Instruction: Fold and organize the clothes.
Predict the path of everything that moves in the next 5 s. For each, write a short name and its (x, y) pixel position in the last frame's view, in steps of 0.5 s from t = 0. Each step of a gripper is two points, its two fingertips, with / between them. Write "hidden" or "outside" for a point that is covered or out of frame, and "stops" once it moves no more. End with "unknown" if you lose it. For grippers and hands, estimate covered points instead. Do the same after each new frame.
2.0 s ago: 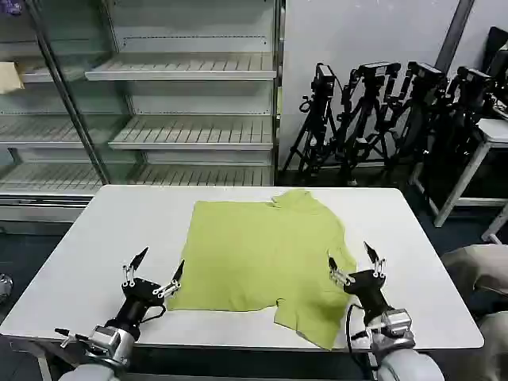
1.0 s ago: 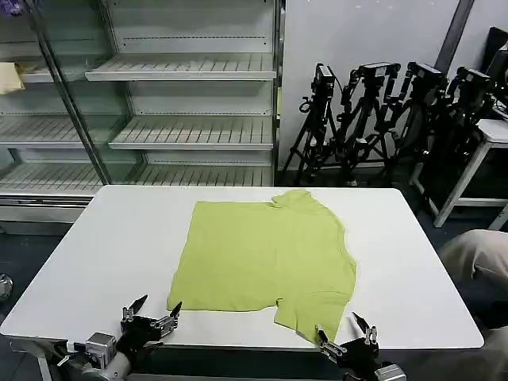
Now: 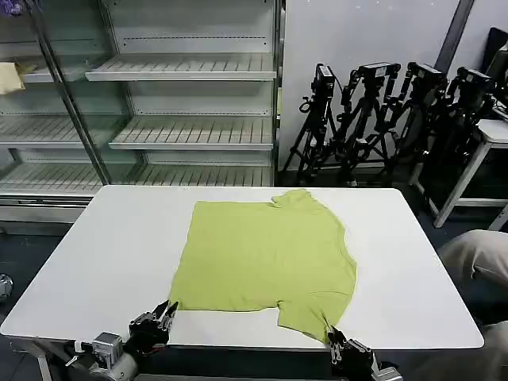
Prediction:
lime green T-shirt: (269, 259) (269, 256) (269, 247) (268, 240) (268, 237) (268, 237) (268, 238) (270, 239) (271, 240) (270, 250) (270, 262)
robot's left gripper: (173, 304)/(174, 304) (179, 287)/(179, 287) (184, 260)/(184, 260) (185, 246)/(185, 246) (171, 243)/(196, 244) (172, 253)/(197, 255) (184, 261)/(185, 261) (186, 263)/(187, 263) (189, 268)/(190, 268) (183, 284)/(184, 284) (170, 306)/(171, 306)
robot's right gripper: (324, 326)/(324, 326) (327, 294)/(327, 294) (325, 255)/(325, 255) (322, 241)/(322, 241) (312, 240)/(337, 234) (321, 254)/(347, 247) (337, 265)/(337, 265) (338, 269)/(338, 269) (337, 271)/(337, 271) (338, 283)/(338, 283) (338, 303)/(338, 303)

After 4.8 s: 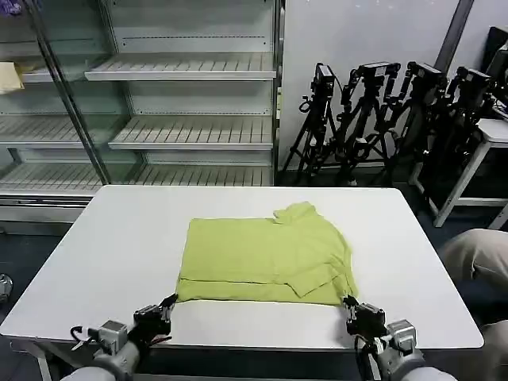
lime green T-shirt: (268, 259) (271, 267) (273, 268) (273, 268) (273, 268) (273, 268) (272, 268) (270, 266) (269, 265) (268, 268) (266, 275)
robot's left gripper: (176, 297)/(177, 298) (148, 306)/(178, 312) (149, 284)/(180, 290) (164, 239)/(192, 246) (185, 216)/(208, 221) (187, 217)/(209, 222) (202, 222)/(202, 222) (205, 223)/(205, 223) (203, 221)/(203, 221) (198, 225)/(198, 225) (196, 239)/(196, 239)
robot's right gripper: (339, 295)/(339, 295) (346, 300)/(346, 300) (338, 286)/(368, 276) (330, 230)/(358, 225) (312, 204)/(336, 201) (301, 205)/(323, 203) (312, 207)/(312, 207) (311, 207)/(311, 207) (312, 205)/(312, 205) (318, 211)/(318, 211) (321, 232)/(321, 232)

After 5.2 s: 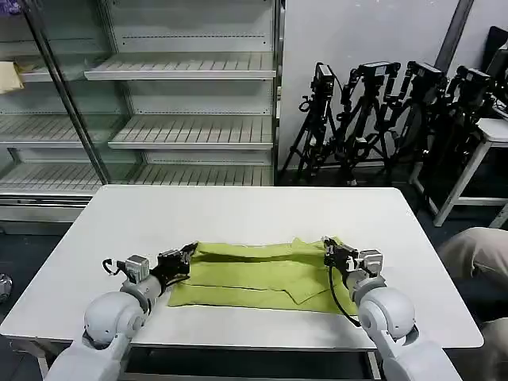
lime green T-shirt: (266, 277) (266, 279) (266, 280) (267, 280) (268, 280) (269, 280) (258, 280) (235, 279) (209, 277) (223, 277) (225, 279)
robot's left gripper: (196, 244)/(196, 244) (197, 253)/(197, 253) (180, 255)/(205, 263) (176, 257)/(202, 262) (185, 270)/(185, 270) (189, 277)/(189, 277) (183, 273)/(183, 273) (112, 256)/(113, 256) (139, 236)/(140, 236) (219, 251)/(219, 251) (247, 257)/(247, 257)
robot's right gripper: (323, 235)/(323, 235) (325, 241)/(325, 241) (313, 253)/(338, 247) (322, 250)/(349, 244) (332, 253)/(360, 248) (335, 257)/(363, 252) (337, 258)/(366, 253) (332, 255)/(360, 250) (339, 254)/(368, 250) (348, 254)/(378, 250) (350, 254)/(379, 250)

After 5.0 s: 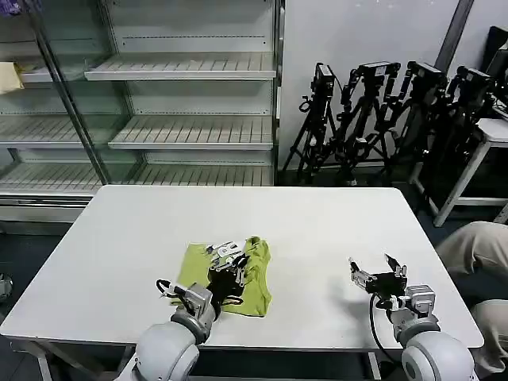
lime green T-shirt: (225, 279) (224, 279) (224, 279) (224, 279) (215, 278) (167, 269) (119, 261) (107, 258) (177, 264) (218, 266) (247, 273)
robot's left gripper: (247, 257)/(247, 257) (237, 247)/(264, 258) (193, 242)/(221, 248) (176, 263)/(202, 265) (193, 269)/(194, 269) (194, 270)/(194, 270) (119, 257)/(120, 257) (84, 221)/(85, 221) (200, 254)/(201, 254) (244, 246)/(245, 246) (252, 236)/(282, 242)
robot's right gripper: (350, 254)/(379, 250) (349, 253)/(379, 250) (341, 251)/(370, 247) (338, 252)/(367, 248) (340, 252)/(369, 248) (340, 252)/(369, 247) (332, 250)/(361, 245) (333, 253)/(362, 247) (342, 251)/(372, 246) (336, 232)/(366, 225) (333, 219)/(363, 212)

